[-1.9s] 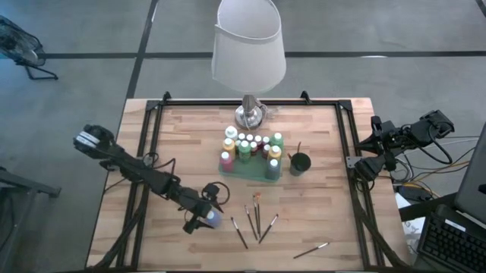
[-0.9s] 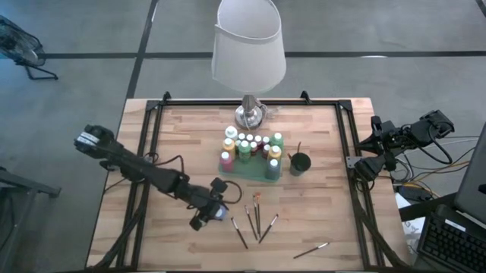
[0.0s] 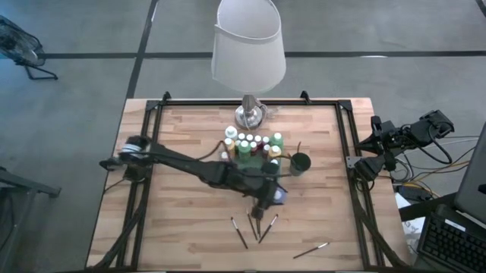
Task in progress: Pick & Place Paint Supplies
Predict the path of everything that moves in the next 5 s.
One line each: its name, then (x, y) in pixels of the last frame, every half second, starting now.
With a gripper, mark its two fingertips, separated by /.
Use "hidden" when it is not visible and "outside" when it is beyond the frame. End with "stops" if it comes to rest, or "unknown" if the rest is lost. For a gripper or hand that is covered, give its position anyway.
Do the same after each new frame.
robot's left gripper: (286, 192)/(283, 203) (292, 194)/(290, 205) (289, 197)/(288, 207) (289, 197)/(287, 207) (292, 194)/(290, 209) (284, 185)/(281, 203) (250, 165)/(249, 184) (225, 167)/(222, 185) (226, 169)/(223, 184) (225, 170)/(223, 185) (225, 173)/(223, 188)

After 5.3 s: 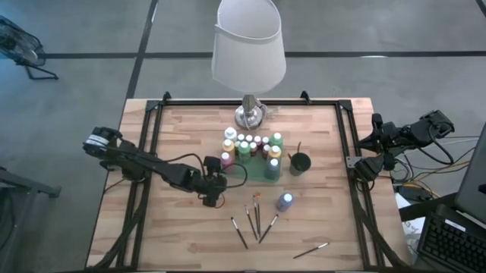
robot's left gripper: (225, 175)/(223, 190) (227, 180)/(225, 196) (231, 174)/(231, 190) (213, 151)/(215, 170) (193, 144)/(193, 164) (187, 152)/(184, 171) (191, 158)/(189, 176) (194, 164)/(192, 181) stops
robot's right gripper: (353, 146)/(353, 146) (353, 146)/(353, 146) (353, 144)/(353, 144) (333, 139)/(333, 139) (322, 137)/(322, 137) (315, 136)/(315, 135) (307, 154)/(308, 151) (299, 176)/(302, 166) (291, 194)/(296, 182) (286, 204)/(291, 194) (286, 204)/(291, 194)

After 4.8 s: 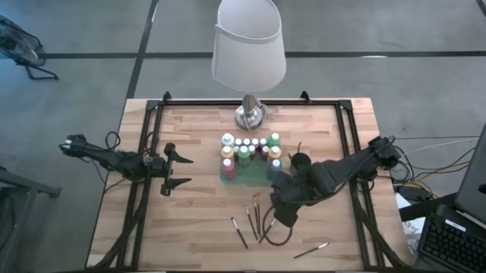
blue paint bottle: hidden hidden hidden hidden hidden hidden hidden hidden hidden (271, 189) (263, 171)
robot's right gripper: (284, 203)/(290, 193) (286, 204)/(291, 194) (285, 205)/(289, 196) (286, 203)/(288, 198) (285, 206)/(289, 197) (285, 202)/(288, 197) (283, 204)/(288, 195) (284, 201)/(287, 196) (282, 201)/(284, 195) (277, 188)/(279, 183) (267, 172)/(267, 166)

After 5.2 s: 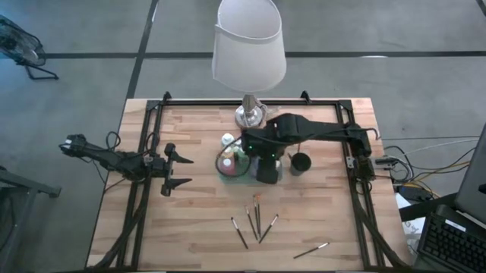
robot's right gripper: (264, 167)/(264, 161) (260, 161)/(260, 155) (261, 158)/(262, 153) (260, 159)/(261, 153) (259, 156)/(260, 151) (260, 156)/(261, 150) (260, 156)/(261, 149) (260, 156)/(261, 146) (257, 157)/(258, 146) (264, 159)/(265, 149) (275, 167)/(276, 160)

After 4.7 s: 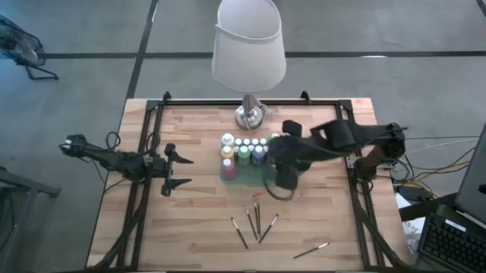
robot's right gripper: (269, 161)/(271, 152) (281, 175)/(282, 170) (314, 223)/(314, 219) (336, 251)/(336, 242) (329, 259)/(329, 247) (330, 252)/(329, 242) (330, 253)/(329, 243) (327, 248)/(326, 242) (328, 246)/(327, 243) stops

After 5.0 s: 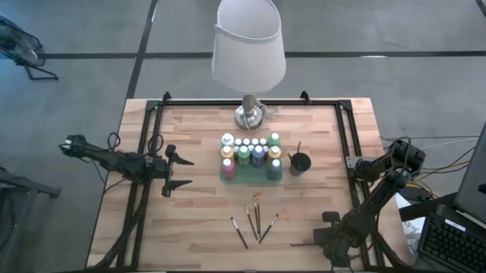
black-handled paintbrush: (310, 244) hidden hidden hidden (267, 128) (263, 134) (261, 136) (261, 142) (260, 148) stops
robot's left gripper: (195, 167)/(193, 183) (195, 167)/(193, 183) (195, 167)/(193, 183) (195, 167)/(193, 183) (194, 163)/(193, 179) (163, 134)/(155, 149) (170, 138)/(158, 148) (191, 140)/(188, 146) (204, 150)/(207, 155) (232, 148)/(232, 150) (255, 160)/(251, 162)
robot's right gripper: (329, 245)/(329, 244) (328, 239)/(328, 239) (314, 179)/(314, 179) (299, 132)/(299, 132) (290, 112)/(290, 112) (285, 118)/(285, 118) (283, 119)/(283, 119) (281, 123)/(281, 123) (279, 130)/(279, 130) (276, 133)/(276, 133) (273, 134)/(273, 134)

